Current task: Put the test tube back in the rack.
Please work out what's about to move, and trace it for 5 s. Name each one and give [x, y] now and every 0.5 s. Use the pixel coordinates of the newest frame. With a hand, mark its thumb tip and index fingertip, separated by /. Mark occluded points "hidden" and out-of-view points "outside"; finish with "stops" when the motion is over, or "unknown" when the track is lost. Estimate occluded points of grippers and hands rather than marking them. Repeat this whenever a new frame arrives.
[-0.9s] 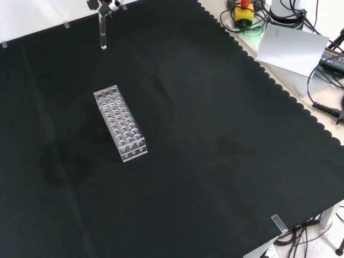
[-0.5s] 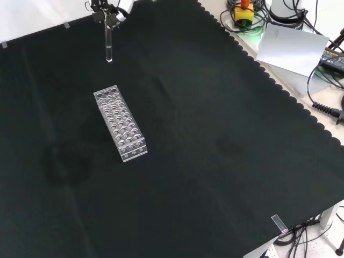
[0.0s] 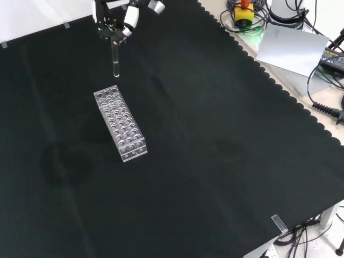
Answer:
clear glass test tube: [114, 54] [114, 64] [113, 70] [113, 75] [112, 78] [110, 85] [106, 85] [107, 85] [109, 87] [110, 90] [110, 93]
five-fingered robot hand: [106, 35]/[118, 39] [105, 49]/[116, 52] [104, 55]/[115, 58] [103, 61]/[114, 64] [103, 64]/[113, 68] [99, 71]/[110, 75] [97, 72]/[108, 75] [98, 72]/[109, 76] [101, 74]/[111, 78] [102, 78]/[112, 81] [102, 81]/[111, 84]

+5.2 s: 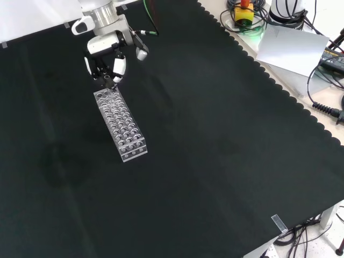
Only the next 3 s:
five-fingered robot hand: [102, 82]/[111, 85] [102, 85]/[112, 88] [101, 87]/[111, 89] [99, 89]/[109, 89] [95, 88]/[107, 86] [88, 72]/[103, 71] [78, 51]/[97, 50]

